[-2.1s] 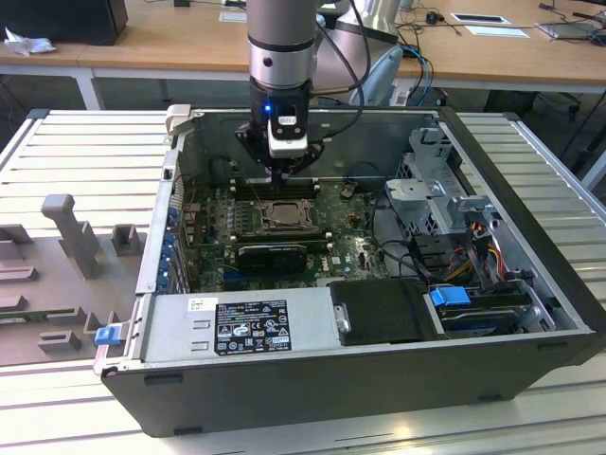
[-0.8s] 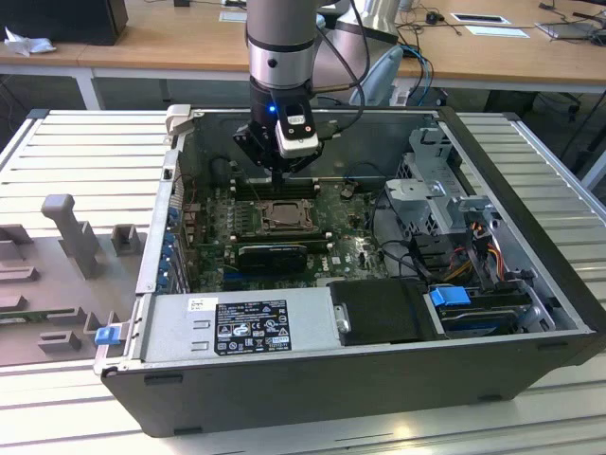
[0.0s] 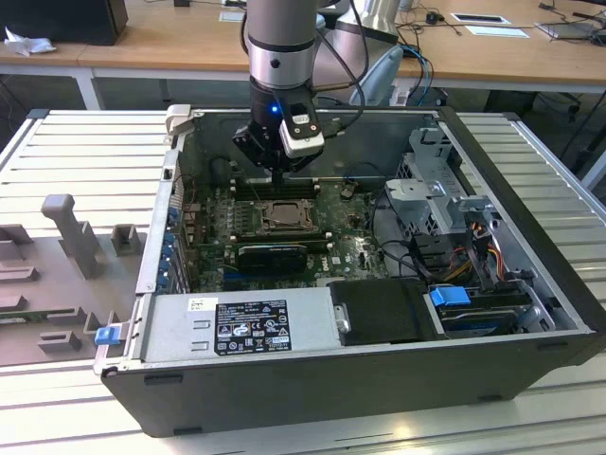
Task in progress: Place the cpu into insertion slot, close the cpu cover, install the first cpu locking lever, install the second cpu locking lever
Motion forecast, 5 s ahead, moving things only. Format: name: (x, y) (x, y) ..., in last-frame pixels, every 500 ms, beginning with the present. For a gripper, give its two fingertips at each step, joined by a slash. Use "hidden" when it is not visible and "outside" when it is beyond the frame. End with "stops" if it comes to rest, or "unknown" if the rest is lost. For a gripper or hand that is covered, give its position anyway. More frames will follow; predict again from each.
gripper: (278, 189)/(278, 189) (278, 189)/(278, 189) (278, 189)/(277, 189) (277, 189)/(277, 189) (277, 189)/(277, 189) (277, 189)/(276, 189) (274, 189)/(274, 189) (271, 189)/(271, 189) (268, 189)/(267, 189) stops

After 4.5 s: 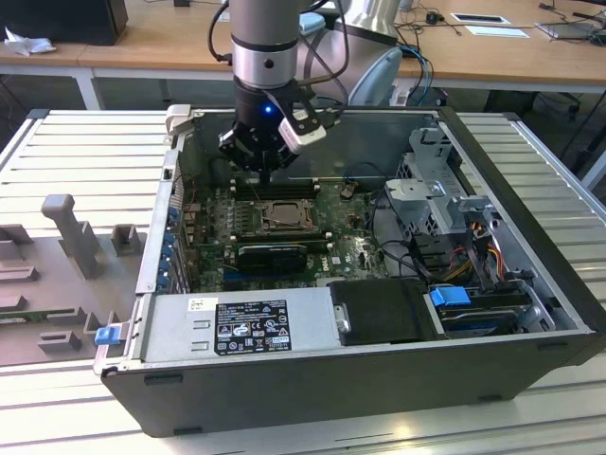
gripper: (265, 189)/(264, 189) (263, 189)/(263, 189) (262, 189)/(262, 189) (256, 190)/(255, 190) (244, 190)/(243, 190) (240, 188)/(239, 188) (239, 183)/(239, 183) (240, 182)/(240, 182) (241, 182)/(241, 182) (244, 182)/(243, 182) (253, 182)/(252, 182)

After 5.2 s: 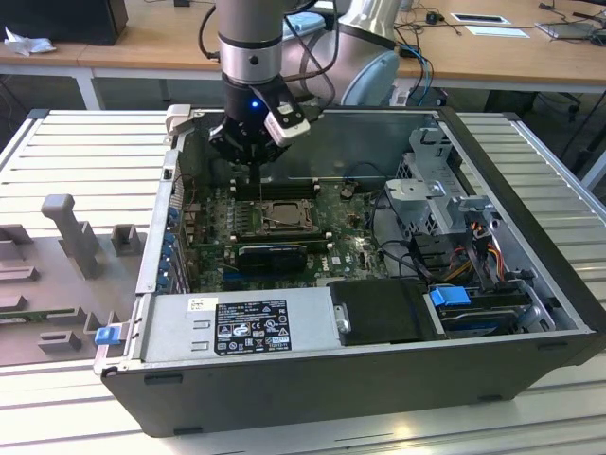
metal CPU locking lever: (260, 185) (273, 190) (281, 192) (281, 192) (281, 192) (282, 194) (282, 195) (283, 196) stops
gripper: (258, 182)/(257, 182) (275, 183)/(274, 183) (277, 180)/(276, 180) (282, 184)/(281, 184) (284, 188)/(284, 188) (287, 189)/(287, 189) (289, 190)/(288, 190) (289, 191)/(289, 191) (290, 193)/(289, 193) stops

